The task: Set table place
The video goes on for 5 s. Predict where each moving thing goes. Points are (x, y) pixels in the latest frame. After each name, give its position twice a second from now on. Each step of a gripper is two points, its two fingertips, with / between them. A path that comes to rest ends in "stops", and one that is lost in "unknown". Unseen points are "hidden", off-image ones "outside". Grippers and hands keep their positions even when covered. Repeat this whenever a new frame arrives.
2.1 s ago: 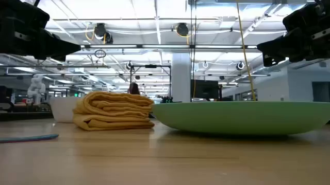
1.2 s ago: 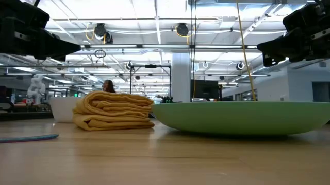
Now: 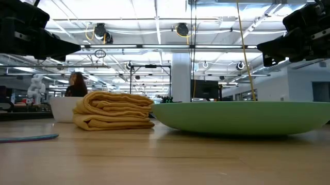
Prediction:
robot's left gripper: (79, 48)/(78, 48) (79, 48)/(78, 48) (79, 48)/(78, 48) (79, 48)/(78, 48) (79, 48)/(78, 48) (79, 48)/(78, 48) (79, 48)/(78, 48) (79, 48)/(78, 48) (79, 46)/(78, 46) (80, 40)/(79, 39) (80, 33)/(79, 32)
robot's right gripper: (259, 46)/(259, 46) (259, 46)/(259, 46) (259, 46)/(259, 46) (259, 46)/(259, 46) (259, 46)/(259, 46) (259, 46)/(259, 46) (259, 46)/(259, 46) (259, 46)/(259, 46) (259, 46)/(259, 46) (259, 45)/(259, 45) (258, 32)/(258, 32)

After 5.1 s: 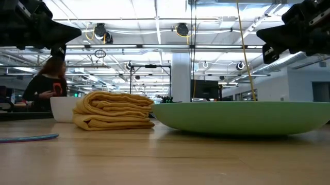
robot's left gripper: (80, 33)/(79, 31) (80, 33)/(79, 32) (80, 41)/(79, 41) (88, 64)/(87, 63) (84, 75)/(79, 72) (80, 81)/(68, 76) (79, 95)/(68, 92) (76, 103)/(64, 101) (76, 104)/(64, 103) (76, 116)/(62, 118) (70, 118)/(66, 118)
robot's right gripper: (258, 32)/(258, 32) (249, 39)/(249, 39) (247, 46)/(247, 46) (245, 47)/(245, 47) (245, 48)/(245, 48) (245, 47)/(244, 49) (246, 47)/(244, 49) stops

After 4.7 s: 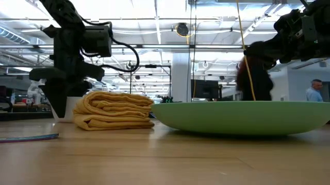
white bowl: (73, 109) (73, 109) (74, 104) (77, 87) (79, 71) (83, 59) (88, 53) (93, 48) (99, 42) (104, 34) (110, 26)
robot's left gripper: (75, 117)/(62, 119) (68, 117)/(67, 117) (68, 109)/(68, 109) (73, 91)/(73, 91) (74, 68)/(74, 68) (71, 51)/(71, 51) (72, 39)/(72, 39) (90, 34)/(90, 34) (86, 27)/(86, 27) (84, 23)/(84, 23) (97, 12)/(97, 12)

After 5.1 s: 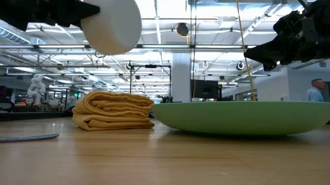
white bowl: (111, 25) (121, 22) (130, 19) (151, 13) (173, 10) (181, 19) (197, 32) (207, 56) (215, 60) (224, 59) (232, 58)
robot's left gripper: (100, 7)/(100, 7) outside (118, 2)/(118, 2) outside outside (176, 4)/(176, 4) (189, 25)/(189, 25) (196, 63)/(196, 63) (193, 64)/(193, 64) (203, 61)/(203, 61) (197, 71)/(197, 71)

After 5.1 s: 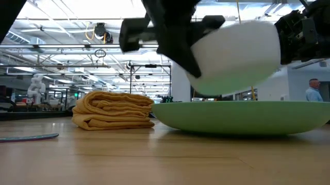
white bowl: (234, 58) (235, 84) (234, 97) (230, 102) (229, 103) (228, 103) (229, 102) (229, 101) (228, 103) (231, 103) (232, 103)
robot's left gripper: (198, 76)/(198, 76) (195, 103)/(195, 104) (193, 117)/(193, 117) (190, 119)/(189, 119) (195, 119)/(192, 120) (196, 118)/(193, 119) (197, 117)/(194, 118) (202, 113)/(193, 118) (206, 110)/(188, 120) (214, 90)/(197, 100) (213, 88)/(196, 97)

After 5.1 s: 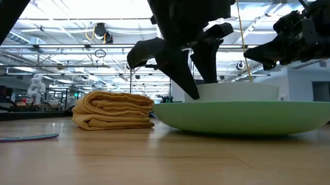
robot's left gripper: (213, 88)/(196, 97) (192, 75)/(173, 82) (146, 50)/(123, 44) (145, 35)/(121, 27) (129, 5)/outside outside outside outside outside outside outside

